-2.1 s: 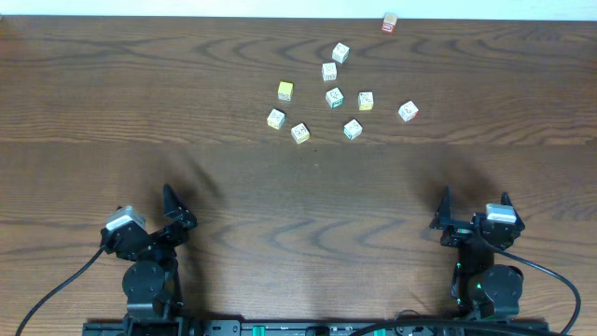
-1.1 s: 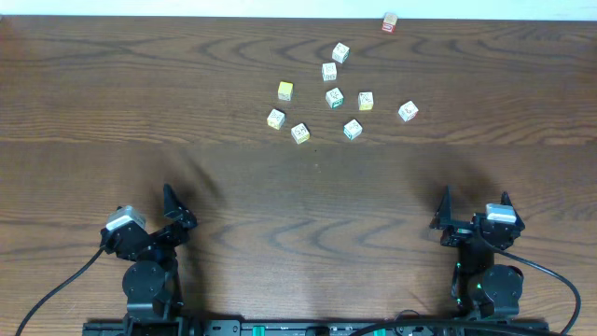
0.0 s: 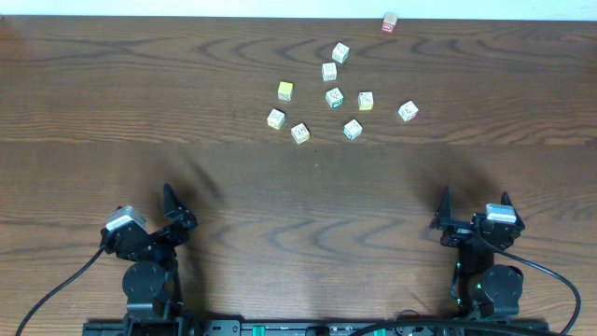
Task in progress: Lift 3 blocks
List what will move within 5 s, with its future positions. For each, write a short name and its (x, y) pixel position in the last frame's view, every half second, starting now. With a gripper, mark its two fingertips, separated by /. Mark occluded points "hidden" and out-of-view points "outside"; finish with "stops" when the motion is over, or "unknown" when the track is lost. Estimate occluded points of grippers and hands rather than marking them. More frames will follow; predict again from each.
robot's left gripper: (121, 208)/(166, 186) (121, 208)/(166, 186) (121, 208)/(166, 186) (122, 208)/(166, 186) (121, 208)/(166, 186) (120, 208)/(164, 186) (141, 204)/(187, 190) (172, 171)/(217, 164) (203, 175)/(243, 169) (203, 168)/(244, 163) (203, 166)/(244, 161)
robot's right gripper: (447, 188)/(501, 194) (448, 188)/(501, 194) (439, 187)/(490, 191) (424, 192)/(471, 189) (424, 180)/(474, 176) (415, 143)/(463, 142) (401, 105)/(445, 103) (401, 125)/(439, 118) (413, 131)/(444, 121) (389, 130)/(412, 114) (390, 121)/(417, 99)

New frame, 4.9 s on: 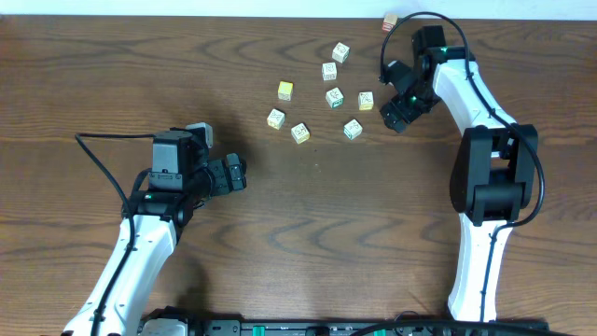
white block with red side: hidden hidden hidden (402, 121) (412, 129) (405, 181) hidden hidden hidden hidden hidden
robot's left gripper: (203, 166)/(244, 161) (202, 166)/(243, 161) (200, 166)/(241, 160) (198, 148)/(240, 143) (208, 128)/(249, 125) (245, 106)/(286, 112) (250, 115)/(284, 125) (256, 116)/(283, 124) (264, 111)/(277, 115) (264, 115)/(274, 118) (257, 130)/(267, 131)
robot's right gripper: (389, 124)/(418, 102) (388, 115)/(408, 96) (389, 116)/(400, 106) (385, 126)/(391, 124) (406, 128)/(414, 128) (409, 173)/(418, 174) (364, 205)/(373, 204) (347, 191)/(356, 190) (346, 191)/(356, 190) (335, 192)/(366, 189) (346, 179)/(386, 173)

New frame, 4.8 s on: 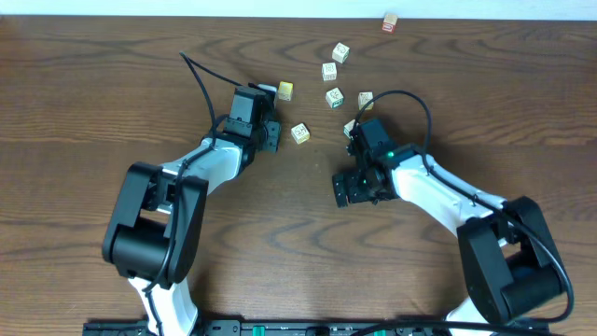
robot's left gripper: (262, 121)/(272, 123) (249, 121)/(260, 121) (276, 174)/(287, 175) (294, 178)/(305, 179) (295, 178)/(306, 178) (323, 183)/(334, 185) (327, 185)/(337, 186) (322, 186)/(339, 189) (317, 185)/(344, 190) (301, 171)/(330, 176) (279, 177)/(309, 181)
robot's right gripper: (338, 195)/(377, 190) (367, 151)/(407, 146) (351, 146)/(384, 137) (349, 133)/(360, 129) (367, 137)/(376, 134) (383, 193)/(392, 192) (368, 202)/(377, 200) (367, 197)/(376, 195) (367, 193)/(377, 192) (365, 192)/(378, 190) (365, 192)/(381, 189)

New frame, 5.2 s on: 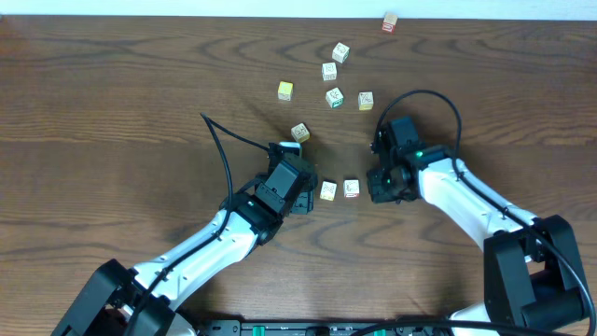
white block with teal side: hidden (379, 191) (379, 191) (378, 191) (375, 191) (374, 190) (372, 190) (368, 191) (364, 191) stops
robot's left gripper: (279, 178)/(308, 181) (279, 183)/(306, 186) (293, 187)/(301, 188) (307, 188)/(314, 189) (308, 188)/(315, 189) (311, 185)/(318, 185) (320, 187)/(322, 188) (322, 184)/(324, 184) (323, 184)/(325, 184) (326, 186)/(327, 187) (314, 186)/(315, 186)
robot's right gripper: (373, 190)/(388, 188) (391, 180)/(392, 179) (410, 184)/(410, 184) (395, 203)/(395, 203) (385, 196)/(385, 196) (384, 194)/(384, 193) (382, 193)/(382, 193) (379, 192)/(379, 192) (372, 194)/(372, 194) (372, 194)/(372, 194) (378, 175)/(378, 175)

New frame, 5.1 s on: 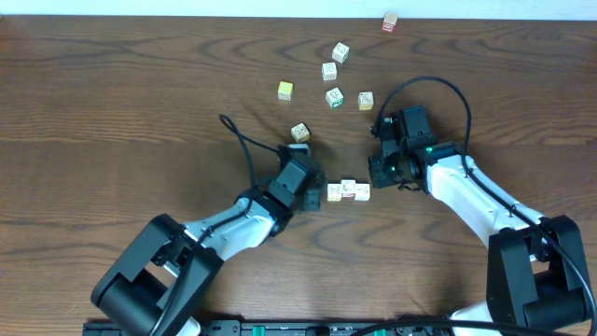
robot's left gripper: (308, 182)/(309, 182) (291, 178)/(292, 178) (286, 176)/(288, 176) (286, 176)/(288, 176) (286, 176)/(288, 176) (286, 176)/(288, 176) (286, 176)/(288, 176) (286, 176)/(288, 176) (286, 176)/(288, 176) (302, 175)/(303, 175) (310, 187)/(311, 187)
robot's right gripper: (377, 168)/(377, 168) (355, 157)/(355, 157) (342, 171)/(342, 171) (343, 173)/(343, 173) (343, 174)/(343, 174) (343, 174)/(343, 174) (343, 174)/(343, 174) (343, 173)/(343, 173) (377, 156)/(377, 156) (390, 189)/(390, 189) (367, 193)/(367, 193)

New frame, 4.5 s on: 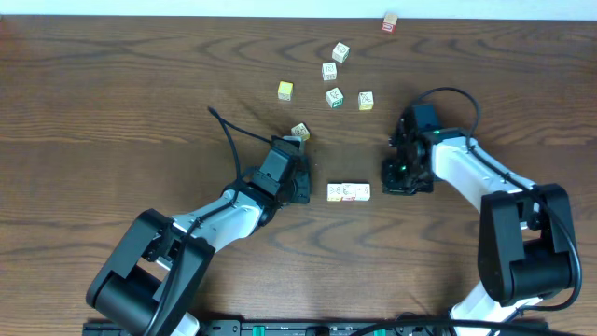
white block with red side: (348, 192) (346, 193) (344, 193) (342, 193) (341, 191) stops
white block with yellow side: (334, 192) (332, 193) (330, 193) (328, 193) (328, 191) (326, 190) (322, 189) hidden hidden (324, 189) (325, 189)
white block with teal side: (362, 192) (360, 193) (358, 193) (356, 193) (355, 191) stops
robot's left gripper: (302, 175)/(303, 175) (310, 187)/(311, 187) (312, 191)/(314, 191) (311, 190)/(312, 190) (320, 193)/(321, 193) (319, 191)/(320, 192) (315, 189)/(316, 189) (313, 187)/(315, 188) (314, 191)/(316, 191) (309, 188)/(310, 189) (307, 183)/(309, 183)
robot's right gripper: (390, 189)/(390, 189) (367, 193)/(367, 193) (365, 196)/(365, 196) (364, 197)/(364, 197) (364, 197)/(364, 197) (360, 191)/(360, 191) (358, 196)/(358, 196) (358, 197)/(358, 197) (365, 201)/(365, 201) (378, 197)/(378, 197) (364, 190)/(364, 190)

